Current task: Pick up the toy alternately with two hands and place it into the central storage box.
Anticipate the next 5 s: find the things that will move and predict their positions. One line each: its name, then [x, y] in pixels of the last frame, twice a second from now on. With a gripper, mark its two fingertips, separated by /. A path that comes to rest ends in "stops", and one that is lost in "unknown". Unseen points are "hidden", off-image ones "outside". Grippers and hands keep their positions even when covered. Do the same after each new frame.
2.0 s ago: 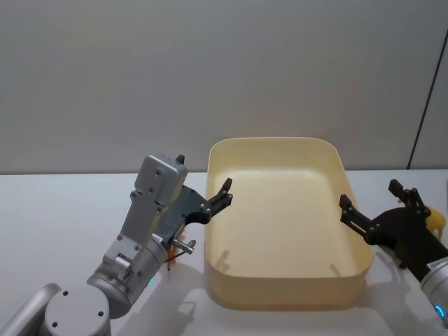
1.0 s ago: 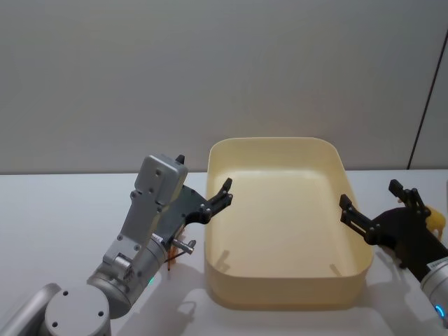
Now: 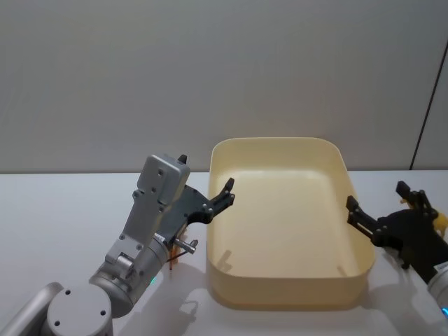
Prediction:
black toy panther: [393, 240] [393, 240] [393, 240] [393, 240] [392, 239] [391, 237] [393, 225] [400, 188] [382, 163] [334, 168] [308, 215]
robot's right gripper: [349, 198]/[396, 183] [383, 215]/[432, 202] [407, 232]/outside [386, 235]/[430, 222] [370, 240]/[406, 229] [374, 239]/[391, 233] [379, 230]/[389, 226] [394, 187]/[406, 183] [376, 163]/[387, 159] [321, 166]/[333, 161] [296, 171]/[324, 157]

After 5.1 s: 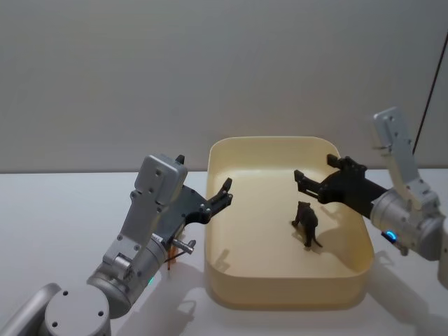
yellow toy cow: hidden [423, 215] [423, 215] [423, 215] [423, 215] [423, 213] [422, 210] [416, 195] [400, 164] [365, 146] [332, 160]
robot's right gripper: [298, 171]/[328, 156] [339, 170]/[378, 154] [389, 181]/[433, 168] [427, 199]/outside [427, 214]/outside [413, 219]/outside [412, 218]/[437, 210] [410, 209]/[425, 204] [393, 167]/[408, 163] [359, 148]/[373, 143] [321, 151]/[339, 144]

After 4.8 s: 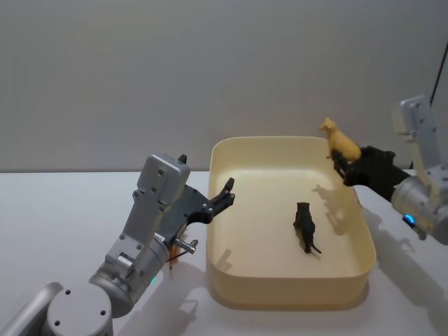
yellow toy cow: [340, 143] [317, 195] [307, 202] stops
robot's left gripper: [180, 159]/[225, 181] [180, 159]/[225, 181] [180, 159]/[225, 181] [180, 159]/[225, 181] [169, 163]/[215, 183] [152, 175]/[196, 193] [156, 199]/[195, 219] [152, 215]/[189, 235] [153, 221]/[188, 239] [158, 223]/[185, 236] [166, 225]/[177, 230]
robot's right gripper: [331, 150]/[345, 145] [308, 154]/[336, 142] [322, 150]/[359, 135] [350, 153]/[390, 141] [359, 155]/[399, 143] [361, 155]/[402, 143] stops

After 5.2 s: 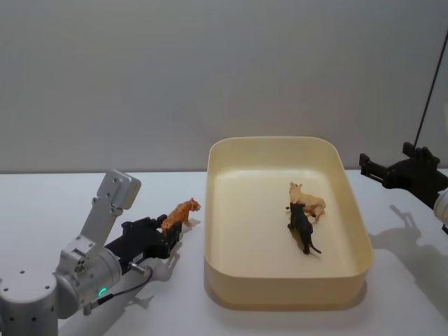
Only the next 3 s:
orange toy tiger: [178, 219] [171, 191] [195, 170] [221, 161] [226, 188] [231, 214] [235, 236]
robot's left gripper: [164, 221]/[175, 226] [155, 194]/[167, 199] [172, 162]/[184, 169] [210, 155]/[221, 164] [246, 161]/[261, 179] [256, 161]/[280, 196] [260, 163]/[284, 199]

